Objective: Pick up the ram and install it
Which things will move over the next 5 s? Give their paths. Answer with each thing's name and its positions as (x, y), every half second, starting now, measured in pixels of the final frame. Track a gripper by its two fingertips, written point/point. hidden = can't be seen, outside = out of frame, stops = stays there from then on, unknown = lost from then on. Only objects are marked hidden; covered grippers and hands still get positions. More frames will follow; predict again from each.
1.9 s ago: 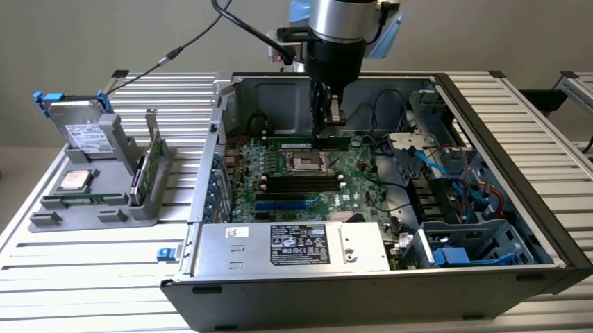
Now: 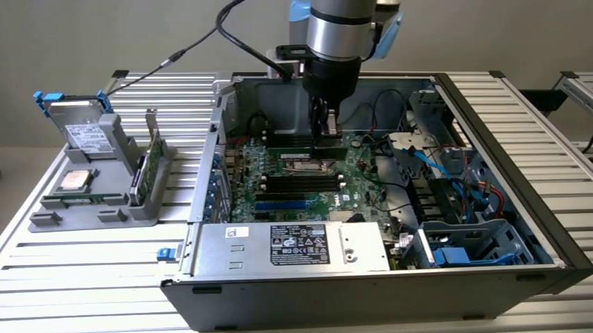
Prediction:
green RAM stick: (307, 154) (306, 157) (305, 160) (304, 163) (303, 165) (303, 167) (303, 169) (302, 171) stops
gripper: (316, 153)/(316, 154) (314, 156)/(315, 158) (313, 159)/(313, 160) (312, 162)/(312, 163) (311, 164)/(311, 166) (310, 165)/(311, 167) (310, 168)/(310, 169) (310, 171)/(310, 172) stops

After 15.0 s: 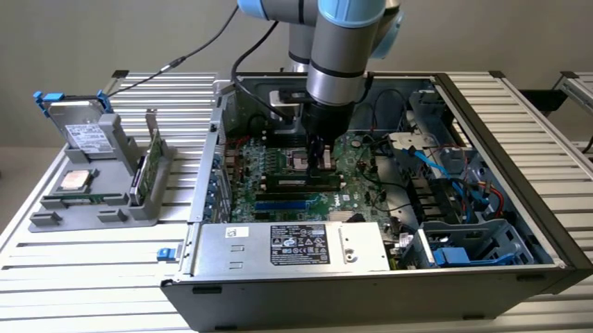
gripper: (311, 180)/(311, 181) (311, 180)/(311, 181) (311, 180)/(311, 181) (309, 174)/(312, 186) (307, 166)/(310, 179) (307, 166)/(310, 179) (307, 164)/(310, 177) (307, 165)/(310, 176) (308, 169)/(309, 172) stops

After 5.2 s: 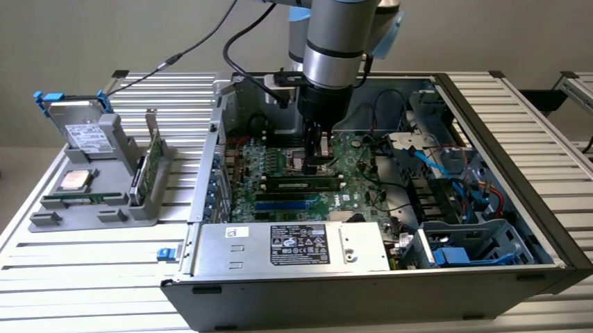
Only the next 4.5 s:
gripper: (308, 171)/(308, 171) (308, 171)/(308, 171) (315, 170)/(315, 170) (322, 170)/(322, 170) (325, 171)/(325, 171) (326, 174)/(326, 174) stops

